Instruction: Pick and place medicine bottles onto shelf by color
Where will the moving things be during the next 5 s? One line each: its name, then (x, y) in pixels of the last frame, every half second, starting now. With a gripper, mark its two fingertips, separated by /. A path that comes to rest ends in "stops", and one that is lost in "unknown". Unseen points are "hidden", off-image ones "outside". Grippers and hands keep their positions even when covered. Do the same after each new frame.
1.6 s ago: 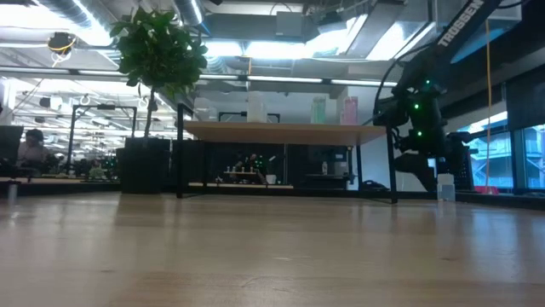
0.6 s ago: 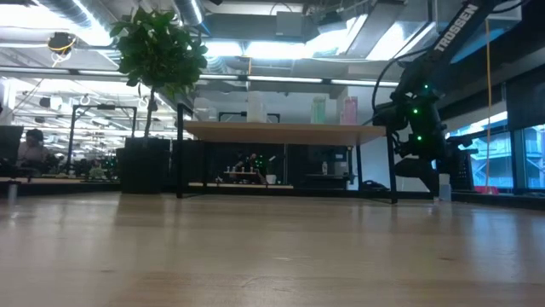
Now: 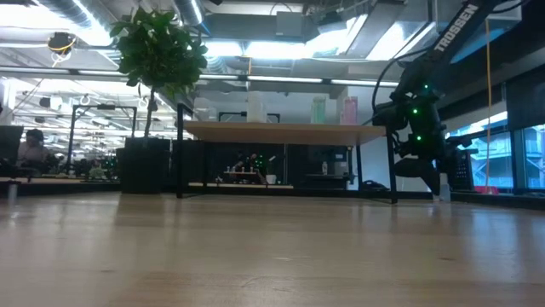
clear medicine bottle with white cap: (441, 188) (444, 173) (447, 158) (437, 129) (427, 100) (414, 67) (364, 98) (307, 113) (310, 130) (322, 154) (337, 178)
robot's left gripper: (222, 4)/outside (222, 4)/outside (222, 4)/outside (222, 4)/outside (222, 4)/outside (226, 1)/outside outside outside outside outside outside
robot's right gripper: (438, 191)/(451, 183) (442, 190)/(451, 184) (446, 162)/(456, 158) (452, 128)/(460, 125) (435, 106)/(434, 109) (426, 70)/(412, 80) (378, 108)/(367, 112) (315, 119)/(305, 122) (318, 146)/(312, 147) (330, 162)/(324, 164) (347, 191)/(344, 190)

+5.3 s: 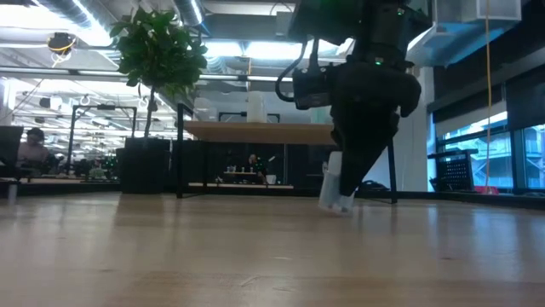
clear medicine bottle with white cap: (339, 183) (330, 185) (319, 186) (313, 186) stops
robot's left gripper: outside outside outside outside outside outside outside outside (301, 98)/(303, 100) (312, 152)/(317, 157) (313, 179)/(320, 187)
robot's right gripper: (346, 191)/(343, 191) (340, 189)/(339, 191) (329, 179)/(328, 182) (356, 138)/(348, 139) (394, 40)/(383, 52) (429, 30)/(412, 45) (430, 33)/(413, 47) (436, 29)/(417, 44) (454, 19)/(428, 37) (463, 14)/(433, 33) (460, 14)/(431, 33)

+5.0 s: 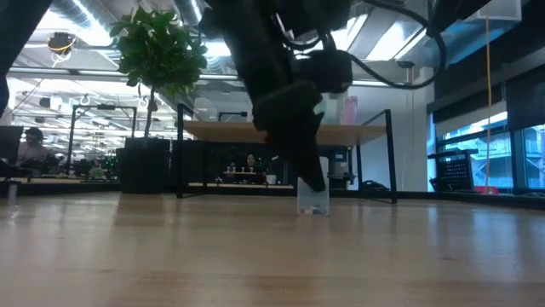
clear medicine bottle with white cap: (313, 186) (312, 186) (310, 186) (277, 117) (237, 58) (204, 70) (202, 73) (202, 74) (201, 83) (200, 93) (200, 101)
robot's left gripper: (313, 179)/(320, 187) (316, 184)/(321, 191) (314, 185)/(317, 190) (286, 125)/(289, 123) (237, 47)/(244, 42) (204, 72)/(213, 72) (202, 78)/(211, 78) (202, 79)/(211, 78) (205, 88)/(214, 87) (198, 97)/(207, 97) (201, 104)/(210, 104)
robot's right gripper: (460, 14)/(431, 33) (457, 14)/(429, 32) (457, 14)/(429, 32) (459, 17)/(431, 35) (430, 19)/(414, 30) (407, 8)/(400, 20) (387, 5)/(392, 13) (389, 4)/(393, 15) outside/(414, 24) outside/(426, 24) outside/(425, 23)

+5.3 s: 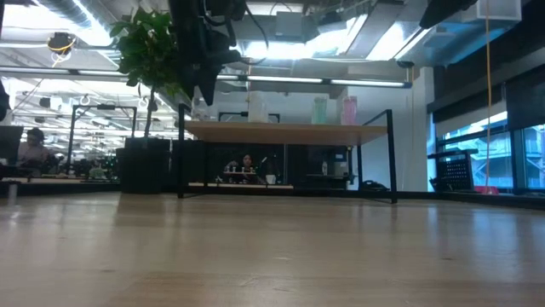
robot's left gripper: (200, 105)/(209, 105) (204, 108)/(214, 108) (201, 108)/(214, 109) (195, 107)/(216, 109) (189, 102)/(213, 104) (197, 65)/(217, 57) outside outside outside outside outside
robot's right gripper: outside/(425, 23) outside/(424, 22) outside/(424, 22) outside/(424, 22) outside/(424, 22) outside/(423, 20) outside/(422, 19) outside/(419, 18) outside outside outside

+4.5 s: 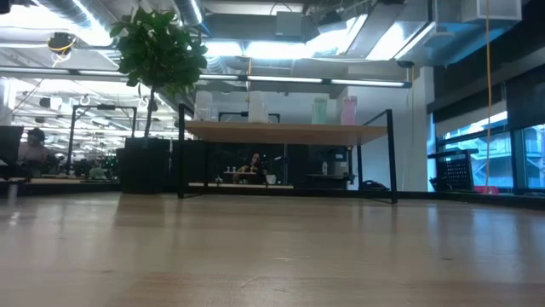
robot's left gripper: outside outside outside outside outside outside (94, 11)/(94, 11) (93, 31)/(93, 31) (97, 51)/(97, 51) stops
robot's right gripper: outside outside outside outside outside outside outside (477, 14)/(477, 14) (467, 50)/(466, 50) (473, 50)/(473, 50) (459, 54)/(457, 55)

